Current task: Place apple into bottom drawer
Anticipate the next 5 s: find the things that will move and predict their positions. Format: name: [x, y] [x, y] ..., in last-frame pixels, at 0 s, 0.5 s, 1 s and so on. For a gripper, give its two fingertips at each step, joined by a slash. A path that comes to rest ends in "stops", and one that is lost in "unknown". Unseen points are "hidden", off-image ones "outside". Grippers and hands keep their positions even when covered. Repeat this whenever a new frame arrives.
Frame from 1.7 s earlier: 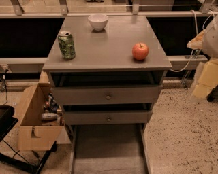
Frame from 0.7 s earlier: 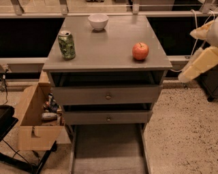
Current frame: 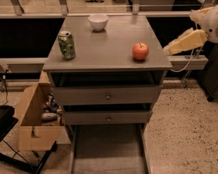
robot gripper: [165, 51]/[190, 15] [160, 45]/[189, 11] [151, 43]/[180, 11] [135, 44]/[159, 17] [130, 47]/[150, 22] [129, 49]/[149, 26] [128, 52]/[147, 31] [132, 56]/[151, 36] [134, 58]/[147, 43] [134, 56]/[143, 46] [133, 56]/[142, 45]

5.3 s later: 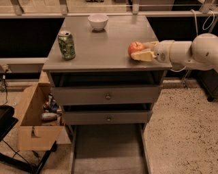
red apple: [137, 50] [137, 44] [142, 59] [149, 85] [156, 111] [149, 117] [146, 119] [137, 124] [125, 132] [119, 136] [113, 140]
robot gripper: [133, 56]/[141, 46] [134, 51]/[142, 37] [139, 66]/[147, 52] [146, 92]/[153, 78] [153, 118]/[159, 104] [146, 124]/[151, 111] [143, 126]/[149, 114] [134, 130]/[140, 118] [123, 139]/[128, 126] [117, 143]/[122, 130] [111, 146]/[116, 134]

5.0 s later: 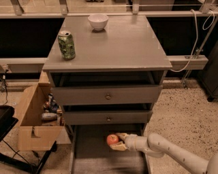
red apple: [113, 140] [111, 141] [108, 144] [107, 145] stops
robot gripper: [111, 146]/[116, 134] [110, 147]/[114, 135] [106, 150]/[110, 138] [105, 151]/[110, 138] [104, 151]/[108, 139] [104, 152]/[108, 140] [104, 152]/[109, 140] [106, 158]/[112, 137] [111, 160]/[115, 137] [124, 165]/[125, 140] [136, 171]/[135, 143]

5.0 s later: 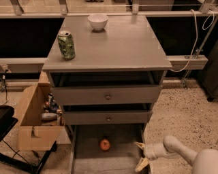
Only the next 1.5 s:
robot gripper: [136, 171]/[135, 143] [146, 169]/[147, 138] [147, 167]/[157, 132] [147, 166]/[162, 128]

